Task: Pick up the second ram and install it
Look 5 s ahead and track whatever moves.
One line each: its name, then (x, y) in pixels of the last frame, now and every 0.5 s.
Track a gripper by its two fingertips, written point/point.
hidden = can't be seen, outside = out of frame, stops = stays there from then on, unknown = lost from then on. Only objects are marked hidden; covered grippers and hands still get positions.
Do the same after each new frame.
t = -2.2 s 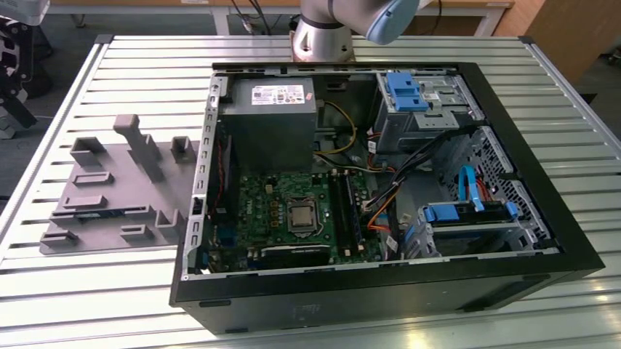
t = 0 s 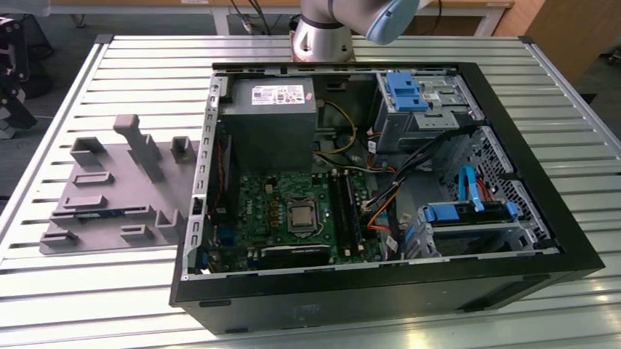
gripper: (30, 142)/(29, 142) (30, 143)/(30, 144) (31, 144)/(30, 147) (37, 140)/(26, 158) (40, 143)/(27, 165) (40, 145)/(29, 166) (41, 145)/(30, 167) (42, 146)/(31, 167) (44, 148)/(33, 169) (46, 150)/(35, 171) (49, 153)/(39, 175)

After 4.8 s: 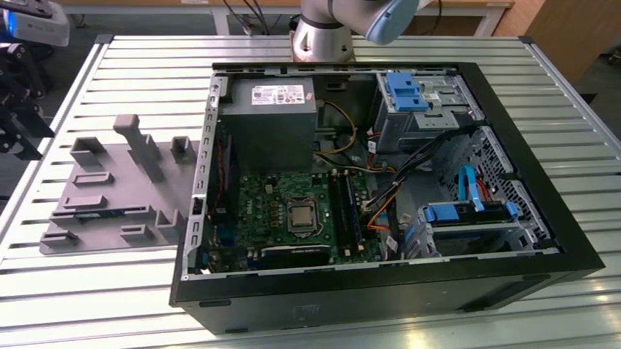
gripper: (47, 152)/(37, 173) (51, 156)/(41, 177) (55, 160)/(45, 181) (57, 162)/(47, 183) (57, 162)/(48, 183) (58, 163)/(49, 184) (60, 165)/(51, 186) stops

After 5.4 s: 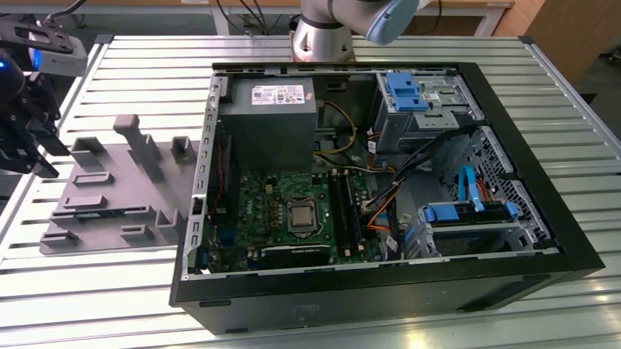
gripper: (64, 169)/(55, 190) (64, 169)/(55, 190) (65, 170)/(56, 191) (66, 171)/(57, 191) (66, 171)/(57, 192) (67, 172)/(58, 193) (69, 174)/(61, 195) (72, 177)/(64, 197) stops

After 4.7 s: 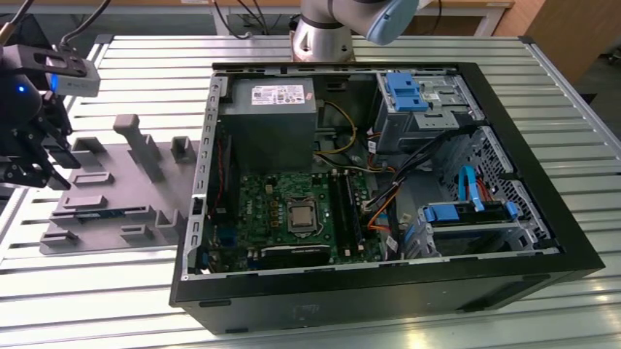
gripper: (75, 180)/(67, 201) (75, 181)/(67, 201) (75, 181)/(67, 201) (77, 183)/(68, 203) (78, 186)/(71, 206) (79, 189)/(72, 209) (80, 190)/(74, 210) (80, 190)/(74, 210) (82, 192)/(75, 212) (84, 194)/(78, 214) (86, 196)/(80, 216)

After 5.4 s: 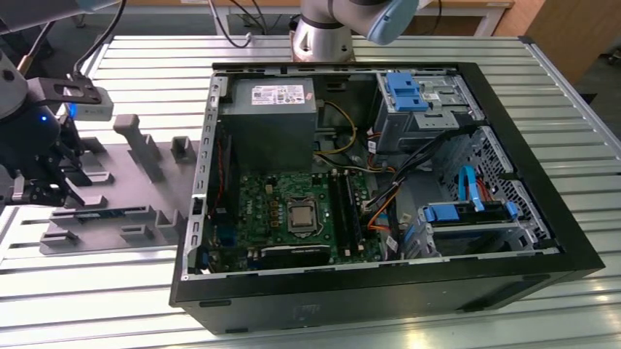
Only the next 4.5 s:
gripper: (87, 197)/(81, 217) (87, 197)/(81, 217) (88, 198)/(82, 217) (90, 200)/(84, 219) (93, 202)/(87, 222) (95, 204)/(89, 223) (96, 206)/(91, 226) (98, 208)/(93, 227) (100, 210)/(95, 229) (102, 212)/(97, 231)

